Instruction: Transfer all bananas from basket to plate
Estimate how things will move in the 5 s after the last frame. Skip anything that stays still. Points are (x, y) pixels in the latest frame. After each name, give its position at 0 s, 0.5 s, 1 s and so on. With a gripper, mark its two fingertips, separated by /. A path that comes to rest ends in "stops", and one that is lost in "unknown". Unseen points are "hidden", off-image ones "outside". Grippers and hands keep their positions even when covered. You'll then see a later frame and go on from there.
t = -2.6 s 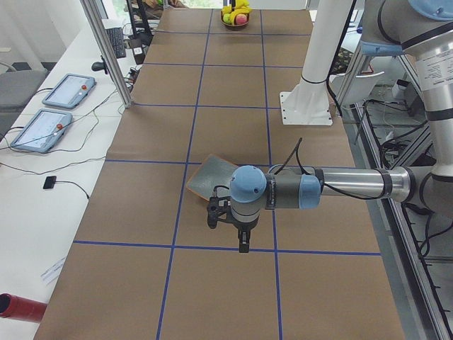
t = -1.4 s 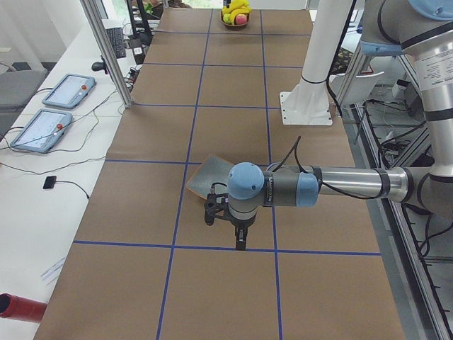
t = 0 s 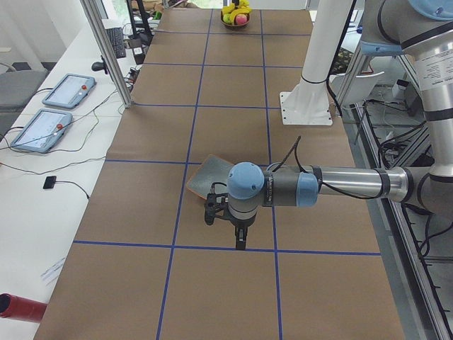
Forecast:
yellow banana: (231, 8) (227, 6) (222, 4) (204, 0) (194, 3) (192, 13) (191, 24) (191, 30) hidden (210, 68) (211, 69)
robot's left gripper: (240, 244)/(241, 218) (240, 244)/(241, 218) (238, 243)/(240, 217) (216, 226)/(221, 202) (176, 190)/(191, 171) (173, 160)/(188, 142) (182, 118)/(188, 99) (192, 99)/(189, 78) (203, 87)/(194, 69) (214, 86)/(204, 69) (220, 80)/(209, 64)
robot's right gripper: (237, 11)/(234, 4) (235, 9)/(233, 6) (229, 4)/(227, 1) outside (201, 3)/(200, 0) (193, 17)/(192, 14) (195, 26)/(193, 23) (202, 37)/(198, 34) (211, 53)/(206, 50) (217, 64)/(211, 61) (219, 68)/(212, 64)

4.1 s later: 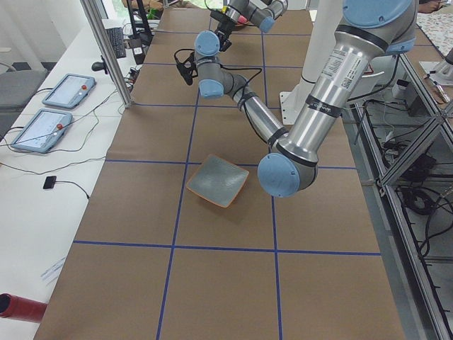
yellow banana: hidden (210, 68) (212, 69) (214, 71) (215, 72) (215, 72) (215, 73) (218, 89) (220, 106) (214, 131) (209, 155)
robot's left gripper: (206, 86)/(196, 69) (216, 85)/(206, 69) (220, 79)/(209, 64) (220, 79)/(209, 64) (219, 79)/(210, 65) (217, 76)/(212, 69) (216, 77)/(212, 70) (221, 85)/(217, 78) (219, 110)/(215, 102) (208, 139)/(204, 131) (201, 167)/(198, 159)
robot's right gripper: (213, 57)/(208, 54) (217, 65)/(211, 62) (220, 68)/(213, 65) (225, 68)/(218, 65) (228, 67)/(221, 64) (230, 67)/(221, 63) (228, 62)/(215, 56) (207, 48)/(199, 41) (196, 29)/(191, 23) (195, 15)/(190, 8) (195, 9)/(189, 3)

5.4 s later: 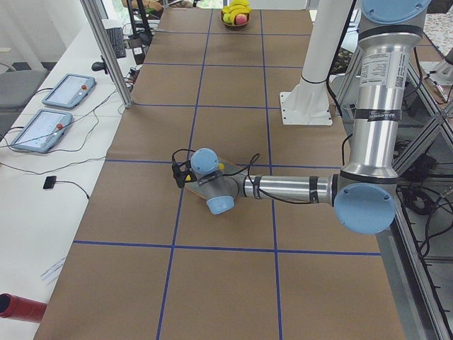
yellow banana: (205, 172) (207, 175) (209, 177) (212, 181) stops
robot's left gripper: (201, 178)/(198, 169) (201, 184)/(198, 174) (202, 181)/(197, 160) (200, 163)/(198, 142) (198, 161)/(199, 140) stops
robot's right gripper: (194, 8)/(188, 2) (194, 8)/(187, 1) (194, 7)/(188, 1) (201, 5)/outside outside outside outside outside outside (243, 2)/(250, 1) (243, 4)/(250, 3)

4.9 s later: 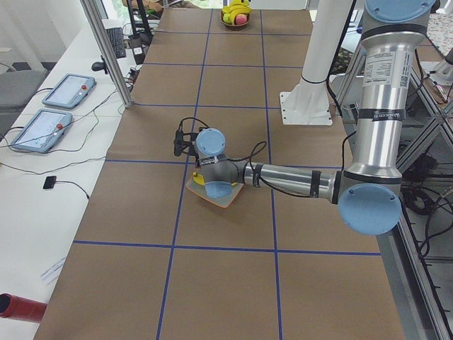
yellow banana: (239, 4) (237, 3) (235, 2) hidden hidden hidden hidden hidden (193, 33) (196, 44) (201, 58)
robot's left gripper: (198, 160)/(200, 139) (198, 160)/(200, 139) (198, 161)/(200, 139) (198, 161)/(200, 140) (197, 158)/(200, 137) (189, 137)/(194, 116) (186, 108)/(191, 88) (196, 89)/(195, 70) (208, 76)/(201, 57) (211, 77)/(201, 59) (213, 80)/(202, 64)
robot's right gripper: (243, 4)/(249, 3) (244, 6)/(249, 5) (242, 4)/(245, 3) outside outside outside outside outside (203, 27)/(200, 25) (208, 53)/(204, 50) (214, 64)/(209, 61)

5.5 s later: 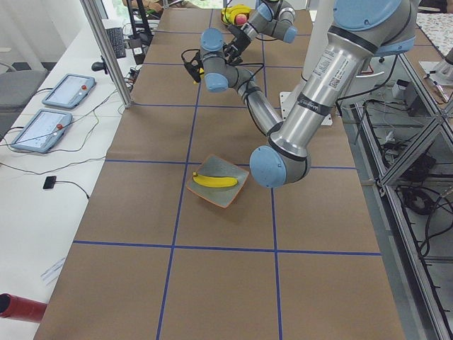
yellow banana: (205, 72) (207, 72) (209, 73) (212, 74) (212, 78) (213, 81) (212, 92) (210, 103) (206, 116) (202, 129) (203, 143)
robot's left gripper: (214, 83)/(202, 68) (214, 83)/(202, 68) (216, 84)/(205, 69) (215, 79)/(210, 73) (215, 79)/(210, 73) (216, 86)/(212, 80) (218, 95)/(214, 87) (210, 108)/(208, 100) (201, 120)/(201, 112) (195, 135)/(196, 127) (196, 144)/(198, 136)
robot's right gripper: (221, 70)/(217, 66) (228, 74)/(224, 70) (230, 73)/(226, 68) (231, 72)/(226, 67) (235, 70)/(225, 61) (228, 61)/(217, 51) (206, 45)/(198, 36) (195, 28)/(189, 20) (192, 15)/(185, 6) (195, 5)/outside (196, 4)/outside

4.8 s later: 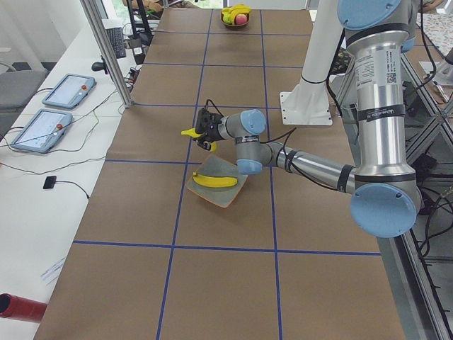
yellow banana: (200, 137) (208, 152) (208, 161) (209, 172) stops
robot's left gripper: (194, 140)/(196, 132) (201, 155)/(203, 147) (209, 159)/(211, 150) (207, 166)/(212, 146) (209, 165)/(213, 146) (200, 172)/(206, 152) (199, 151)/(206, 132) (196, 143)/(204, 124) (195, 140)/(203, 121) (194, 137)/(202, 118) (194, 136)/(202, 117)
robot's right gripper: (196, 3)/outside (196, 3)/outside (196, 3)/outside (195, 3)/outside (196, 1)/outside outside outside (231, 2)/outside (236, 6)/(233, 1) (237, 8)/(235, 4) (237, 10)/(235, 6)

